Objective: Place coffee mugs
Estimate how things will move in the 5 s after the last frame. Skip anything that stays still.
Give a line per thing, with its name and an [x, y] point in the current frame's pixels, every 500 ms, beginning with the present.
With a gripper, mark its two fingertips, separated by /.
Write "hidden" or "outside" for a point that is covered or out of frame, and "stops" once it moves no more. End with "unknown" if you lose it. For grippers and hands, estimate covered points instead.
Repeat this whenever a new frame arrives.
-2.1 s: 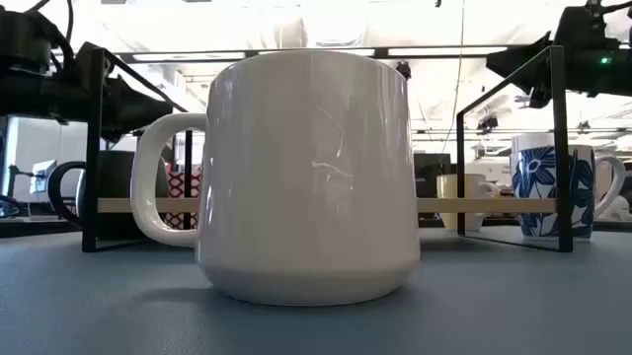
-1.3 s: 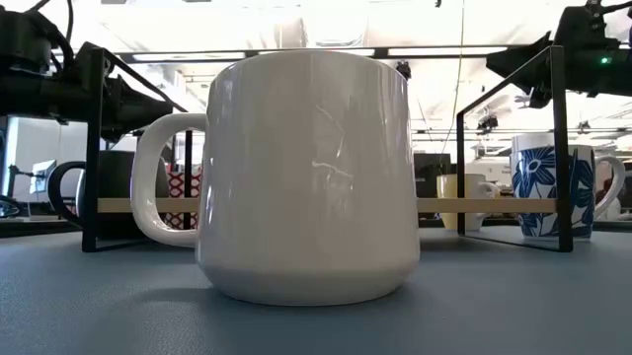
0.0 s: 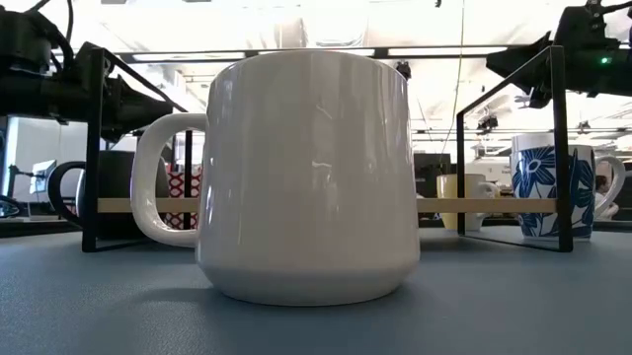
robot's right gripper: [492, 59]/[492, 63] [492, 59]/[492, 63] [493, 57]/[493, 61] [506, 28]/[504, 35] [471, 43]/[473, 49] [464, 94]/[470, 99] [443, 106]/[455, 112] [430, 139]/[442, 142] [430, 180]/[441, 180] [412, 151]/[421, 152] [432, 162]/[441, 163]

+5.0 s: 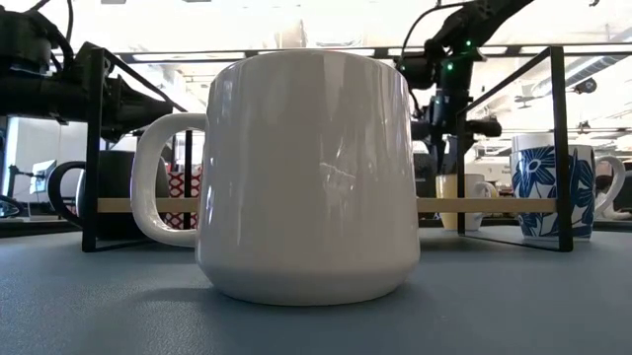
yellow and white mug: [464, 202] [467, 202] [436, 186] [403, 145] [412, 129] [444, 134] [457, 143] [455, 150] [453, 156] stops
robot's right gripper: [432, 162]/[441, 163] [439, 178]/[445, 178] [417, 157]/[417, 157] [386, 116]/[386, 116] [384, 95]/[384, 95] [420, 99]/[420, 99] [434, 118]/[434, 118] [435, 134]/[435, 135] [429, 133]/[429, 133] [429, 133]/[429, 133] [420, 118]/[422, 122]

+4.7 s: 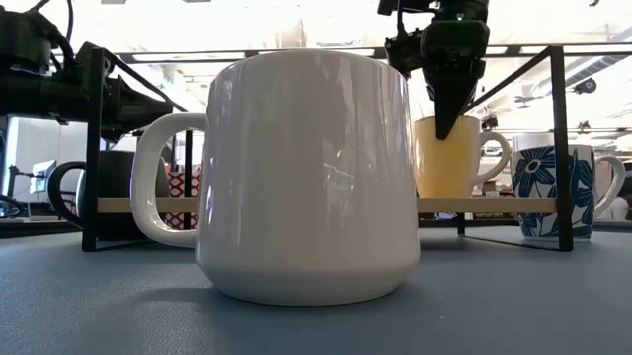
blue floral mug: [560, 192] [560, 192] [560, 192] [560, 192] [560, 192] [560, 192] [560, 186] [561, 175] [544, 152] [488, 109] [419, 67]
robot's right gripper: [429, 132]/[429, 133] [405, 90]/[407, 96] [447, 71]/[449, 75] [500, 59]/[503, 63] [557, 71]/[554, 77] [560, 143]/[553, 144] [542, 165]/[538, 163] [547, 158]/[547, 158] [538, 117]/[538, 117] [485, 84]/[485, 84] [401, 12]/[401, 12]

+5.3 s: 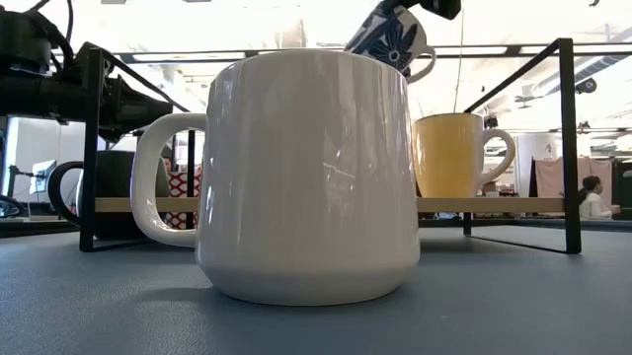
blue floral mug: [386, 47] [439, 72] [485, 110] [496, 128] [495, 134] [490, 135] stops
robot's right gripper: [390, 1]/[391, 2] [437, 23]/[437, 24] [464, 63]/[464, 64] [477, 79]/[477, 79] [479, 91]/[479, 92] [469, 89]/[469, 89] [472, 87]/[472, 88] [474, 57]/[471, 68] [408, 31]/[409, 39] [387, 40]/[390, 46] [376, 26]/[381, 33]

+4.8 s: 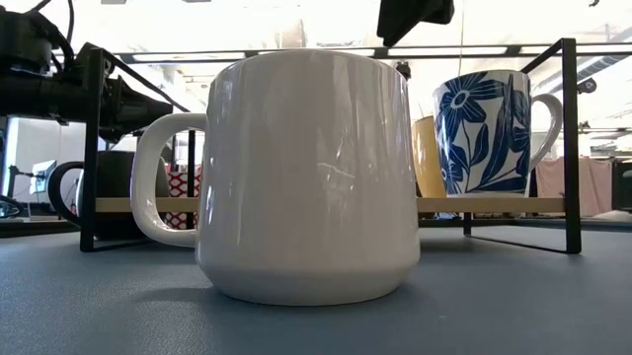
robot's left gripper: [172, 115]/[172, 111] [166, 68]/[166, 62] [169, 74]/[169, 65] [175, 107]/[179, 99] [171, 93]/[177, 87] [171, 82]/[178, 74] [171, 82]/[177, 75] [169, 78]/[175, 71] [167, 76]/[172, 68] [156, 69]/[161, 61] [144, 57]/[149, 48]
robot's right gripper: [381, 33]/[386, 40] [372, 31]/[378, 37] [369, 43]/[374, 49] [367, 68]/[372, 72] [346, 96]/[353, 101] [308, 140]/[315, 144] [294, 164]/[301, 166] [303, 168]/[304, 168] [319, 125]/[319, 125] [318, 93]/[318, 93] [337, 118]/[337, 118]

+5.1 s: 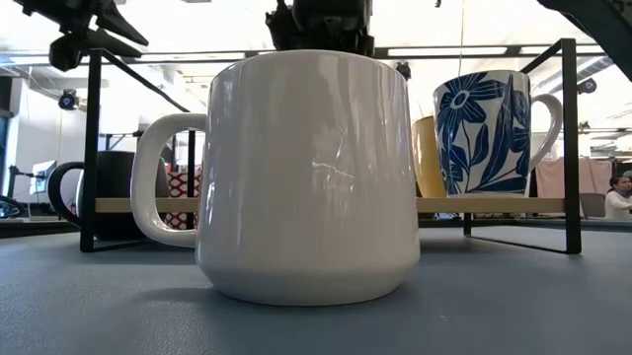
robot's right gripper: [334, 119]/[334, 119] [351, 124]/[351, 124] [362, 120]/[362, 120] [359, 123]/[359, 124] [359, 127]/[360, 127] [372, 133]/[374, 134] [357, 100]/[359, 103] [367, 77]/[370, 81] [357, 99]/[360, 103] [358, 113]/[361, 116] [363, 120]/[366, 122]

